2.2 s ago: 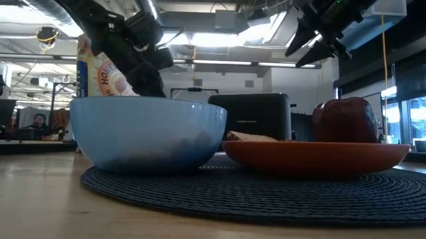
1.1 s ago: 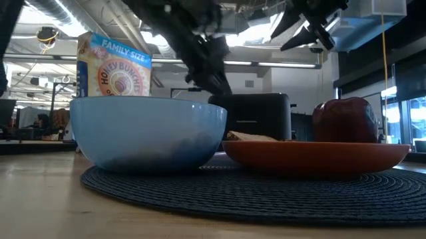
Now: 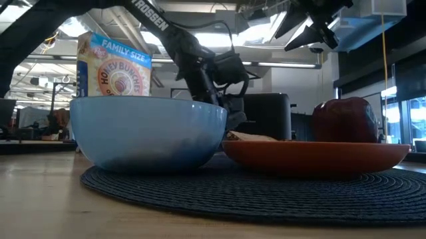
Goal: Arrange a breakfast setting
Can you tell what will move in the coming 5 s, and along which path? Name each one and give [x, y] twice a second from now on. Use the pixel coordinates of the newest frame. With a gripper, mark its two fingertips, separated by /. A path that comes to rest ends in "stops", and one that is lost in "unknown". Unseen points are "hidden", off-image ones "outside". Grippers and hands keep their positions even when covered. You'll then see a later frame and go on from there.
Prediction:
robot's left gripper: [224, 155]/[231, 157] [230, 153]/[231, 153] [228, 127]/[228, 127] [240, 143]/[241, 144] [238, 144]/[239, 144] [236, 144]/[240, 143] [222, 158]/[227, 158] [220, 129]/[233, 129] [287, 69]/[301, 56] [266, 25]/[279, 10] [236, 38]/[246, 32]
robot's right gripper: [275, 39]/[284, 50] [275, 32]/[283, 43] [290, 31]/[298, 41] [298, 27]/[307, 38] [299, 28]/[307, 39] [299, 29]/[307, 39] [299, 29]/[307, 39] [300, 28]/[307, 39] [320, 24]/[324, 37] outside outside

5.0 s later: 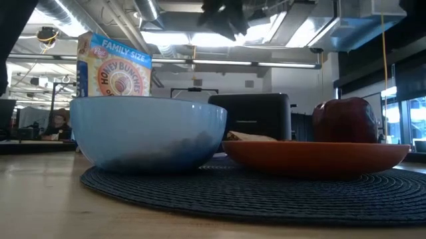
teal drinking glass: hidden hidden hidden [382, 53] [357, 71] [314, 100] [291, 113] [283, 113] stops
robot's left gripper: [236, 38]/[246, 32] [232, 45]/[241, 40] [234, 43]/[243, 38] [240, 38]/[248, 31] [246, 31]/[255, 20] [225, 17]/[235, 10] [211, 17]/[220, 12] [210, 20]/[218, 15] [213, 2]/outside outside outside
robot's right gripper: outside outside outside outside [364, 56]/[364, 56] [314, 83]/[314, 83] [304, 92]/[304, 92] [291, 93]/[296, 95] [272, 54]/[282, 63] outside outside

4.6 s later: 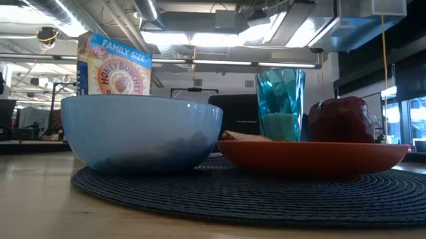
robot's left gripper: outside outside [193, 57]/[198, 50] [185, 91]/[192, 82] outside [167, 31]/[164, 22] outside outside [102, 10]/outside [108, 40]/[99, 32] [110, 48]/[102, 41]
robot's right gripper: outside outside outside outside outside [332, 10]/[332, 10] outside outside [353, 9]/[353, 9] [351, 15]/[351, 15] [348, 44]/[348, 44]

